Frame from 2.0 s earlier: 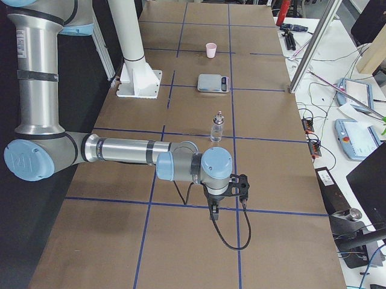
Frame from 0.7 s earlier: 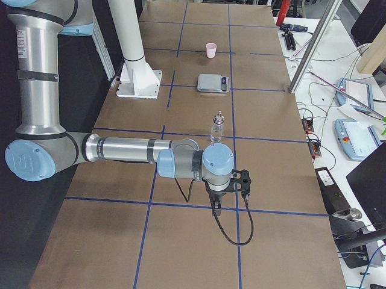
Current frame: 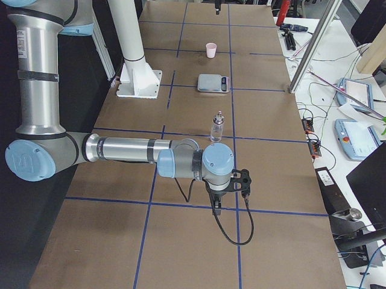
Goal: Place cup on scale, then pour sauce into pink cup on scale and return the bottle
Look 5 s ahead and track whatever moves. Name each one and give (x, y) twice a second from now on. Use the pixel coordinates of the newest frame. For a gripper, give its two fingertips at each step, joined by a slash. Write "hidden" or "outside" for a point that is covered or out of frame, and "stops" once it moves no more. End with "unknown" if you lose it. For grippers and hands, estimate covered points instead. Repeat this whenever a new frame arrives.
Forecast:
pink cup: (211, 50) (211, 50) (211, 50) (210, 50) (209, 51) (208, 52) (209, 53) (211, 53) (212, 58) (213, 71) (213, 74)
robot's left gripper: (219, 13)/(217, 17) (212, 30)/(214, 35) (209, 37)/(211, 43) (209, 40)/(211, 46) (206, 44)/(208, 50) (207, 48)/(207, 49) (206, 43)/(206, 43) (209, 43)/(209, 44) (209, 58)/(209, 58) (210, 68)/(210, 68) (208, 70)/(209, 70)
robot's right gripper: (217, 186)/(217, 209) (217, 186)/(217, 208) (218, 185)/(218, 208) (218, 183)/(219, 206) (218, 183)/(219, 206) (219, 183)/(219, 205) (219, 181)/(220, 204) (221, 174)/(223, 196) (221, 172)/(223, 194) (222, 167)/(224, 188) (222, 164)/(223, 186)

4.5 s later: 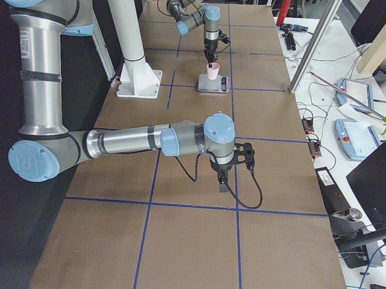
robot's left gripper: (210, 68)/(210, 68) (208, 70)/(209, 70) (209, 72)/(209, 72) (209, 70)/(211, 73) (207, 57)/(213, 62) (210, 44)/(214, 49) (212, 32)/(215, 37) (212, 28)/(214, 34) (214, 22)/(214, 29) (223, 8)/(218, 15) (226, 3)/(220, 11)
robot's right gripper: (222, 167)/(224, 188) (222, 164)/(223, 186) (223, 163)/(224, 184) (223, 159)/(224, 180) (213, 136)/(214, 155) (203, 103)/(201, 120) (198, 96)/(195, 112) (197, 101)/(194, 116) (197, 105)/(195, 119) (198, 111)/(197, 123) (200, 123)/(199, 136)

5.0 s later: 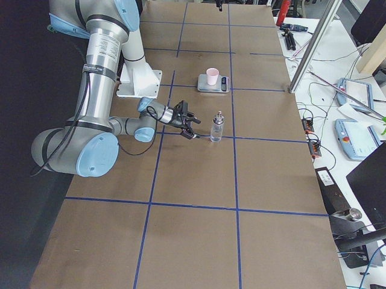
clear glass sauce bottle: (217, 128) (217, 128) (217, 128) (217, 128) (217, 128) (218, 128) (218, 128) (222, 116) (223, 103) (224, 90) (223, 81)
robot's left gripper: (226, 4)/(220, 11) (227, 5)/(221, 13) (227, 5)/(221, 13) (228, 5)/(222, 12) (228, 4)/(222, 12) (228, 4)/(222, 12) (228, 4)/(222, 11) (229, 2)/(223, 10) (229, 2)/(223, 10) outside/(224, 6) outside
robot's right gripper: (200, 123)/(200, 136) (203, 125)/(204, 137) (205, 125)/(205, 137) (208, 125)/(209, 137) (216, 123)/(217, 134) (219, 124)/(220, 135) (223, 124)/(223, 132) (227, 114)/(228, 122) (231, 98)/(233, 104) (229, 85)/(232, 89) (226, 80)/(229, 81)

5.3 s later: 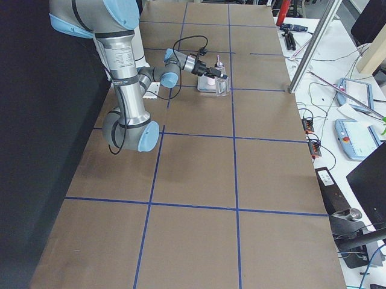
robot's right gripper: (224, 79)/(227, 79) (223, 81)/(227, 77) (223, 83)/(226, 77) (223, 83)/(226, 76) (224, 84)/(226, 75) (225, 83)/(227, 74) (225, 83)/(227, 73) (225, 81)/(227, 71) (225, 81)/(227, 71) (225, 80)/(226, 70) (224, 78)/(225, 69)

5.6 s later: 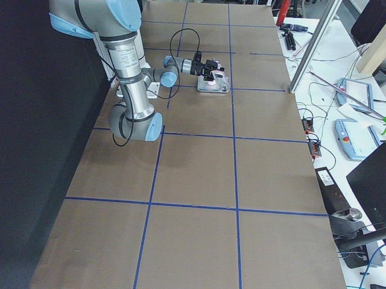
clear glass sauce bottle: (220, 78) (219, 72) (220, 74) (223, 89) (225, 104) (226, 115) (223, 117) (220, 119) (218, 122) stops
robot's right gripper: (223, 78)/(225, 70) (222, 74)/(224, 70) (224, 67)/(226, 70) (232, 77)/(233, 83) (235, 100)/(233, 108) (232, 114)/(229, 122) (228, 115)/(225, 123) (226, 117)/(223, 125) (225, 119)/(222, 127) (223, 121)/(221, 129) (223, 122)/(220, 130)

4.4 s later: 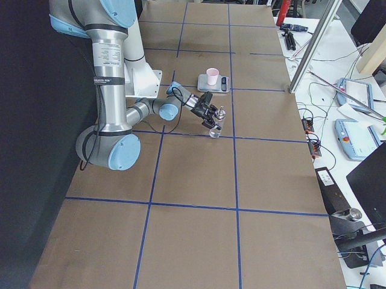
robot's right gripper: (224, 121)/(221, 129) (223, 122)/(220, 130) (223, 123)/(220, 131) (222, 119)/(219, 130) (222, 117)/(218, 129) (212, 114)/(208, 126) (199, 110)/(196, 122) (199, 96)/(196, 106) (206, 93)/(205, 103) (220, 109)/(223, 120) (217, 145)/(222, 163)

